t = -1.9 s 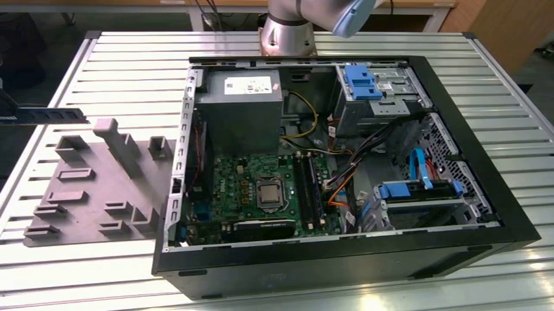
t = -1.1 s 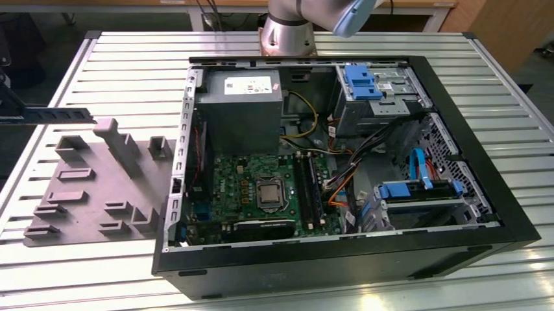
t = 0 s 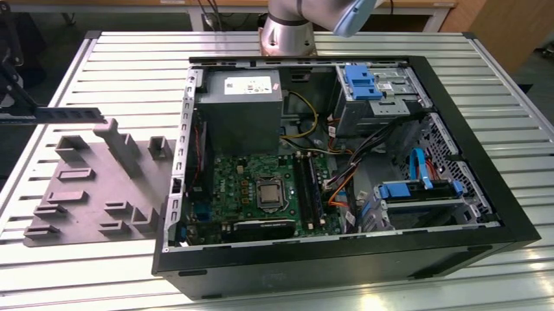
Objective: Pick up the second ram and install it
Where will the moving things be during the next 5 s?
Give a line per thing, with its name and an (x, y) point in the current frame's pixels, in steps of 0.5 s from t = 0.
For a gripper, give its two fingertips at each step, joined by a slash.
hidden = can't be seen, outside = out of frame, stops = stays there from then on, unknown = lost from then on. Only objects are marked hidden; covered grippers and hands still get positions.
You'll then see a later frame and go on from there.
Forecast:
blue RAM stick: (36, 116) (41, 115) (46, 115) (51, 115) (57, 115) (61, 115) (66, 115) (72, 115) (77, 114) (83, 114) (88, 114)
gripper: (25, 111)/(24, 113) (30, 111)/(29, 112) (36, 111)/(35, 112) (41, 111)/(41, 112) (47, 111)/(46, 112) (51, 111)/(51, 112) (56, 111)/(55, 112) (61, 110)/(61, 111) (67, 110)/(67, 111) (73, 110)/(73, 111) (79, 110)/(78, 111)

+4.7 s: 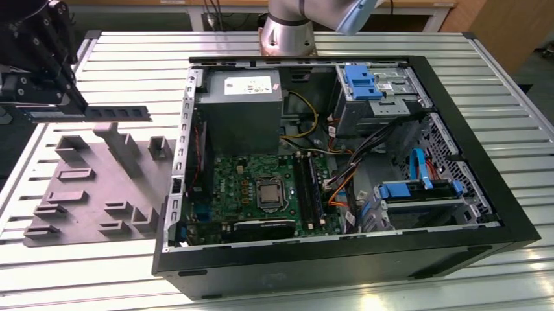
blue RAM stick: (85, 114) (90, 114) (94, 113) (99, 113) (105, 113) (110, 113) (115, 112) (120, 112) (125, 112) (128, 112) (134, 112)
gripper: (75, 110)/(75, 111) (81, 110)/(80, 111) (85, 110)/(85, 111) (90, 109)/(90, 110) (95, 109)/(95, 110) (101, 109)/(100, 110) (106, 109)/(105, 110) (111, 109)/(110, 110) (115, 109)/(115, 110) (120, 109)/(119, 109) (123, 108)/(123, 109)

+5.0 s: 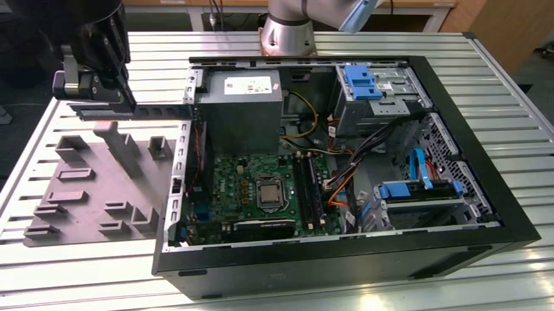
blue RAM stick: (134, 112) (137, 112) (141, 112) (145, 112) (149, 112) (153, 112) (158, 111) (162, 111) (167, 111) (171, 111) (177, 111)
gripper: (123, 108)/(123, 109) (131, 108)/(131, 109) (133, 108)/(133, 109) (136, 108)/(135, 109) (139, 108)/(139, 109) (144, 108)/(144, 109) (149, 108)/(149, 109) (153, 107)/(153, 108) (158, 107)/(158, 108) (163, 107)/(162, 108) (168, 107)/(168, 108)

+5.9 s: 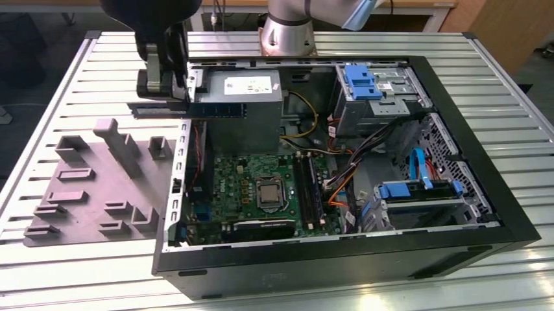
blue RAM stick: (188, 111) (194, 110) (200, 110) (206, 110) (212, 110) (220, 109) (229, 109) (237, 109) (245, 109) (252, 109) (257, 109)
gripper: (179, 107)/(179, 108) (185, 106)/(185, 107) (191, 106)/(191, 107) (197, 106)/(197, 107) (204, 106)/(204, 107) (212, 106)/(212, 107) (220, 105)/(220, 106) (229, 105)/(229, 106) (237, 105)/(237, 106) (245, 105)/(245, 105) (250, 104)/(250, 105)

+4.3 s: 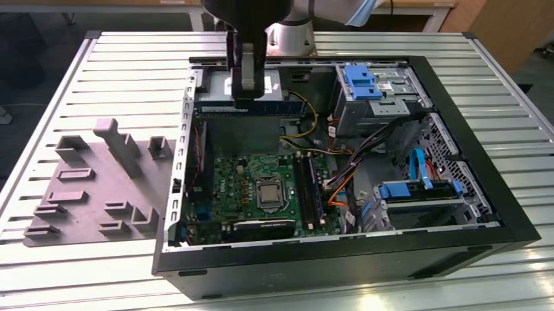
blue RAM stick: (250, 109) (255, 109) (259, 109) (263, 111) (267, 113) (269, 115) (270, 119) (270, 122) (270, 124) stops
gripper: (242, 105)/(242, 106) (249, 104)/(249, 105) (253, 105)/(253, 106) (258, 106)/(258, 107) (261, 108)/(261, 109) (262, 111)/(262, 112) (263, 114)/(263, 115) (263, 117)/(263, 118) (264, 120)/(264, 121) stops

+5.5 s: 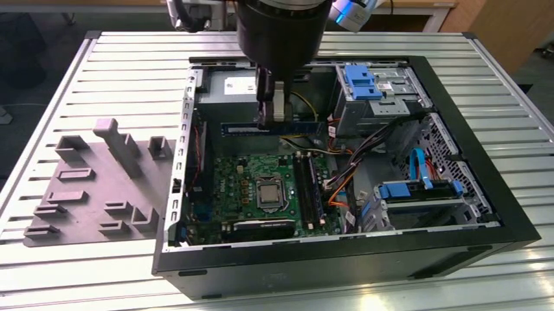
blue RAM stick: (272, 130) (272, 131) (273, 132) (273, 134) (273, 135) (273, 136) (274, 137) (274, 138) stops
gripper: (265, 125)/(265, 126) (266, 127)/(266, 128) (266, 129)/(266, 129) (267, 130)/(267, 131) (267, 131)/(267, 132) (268, 132)/(268, 133) (268, 134)/(268, 135) (268, 135)/(268, 136) (268, 136)/(268, 137) stops

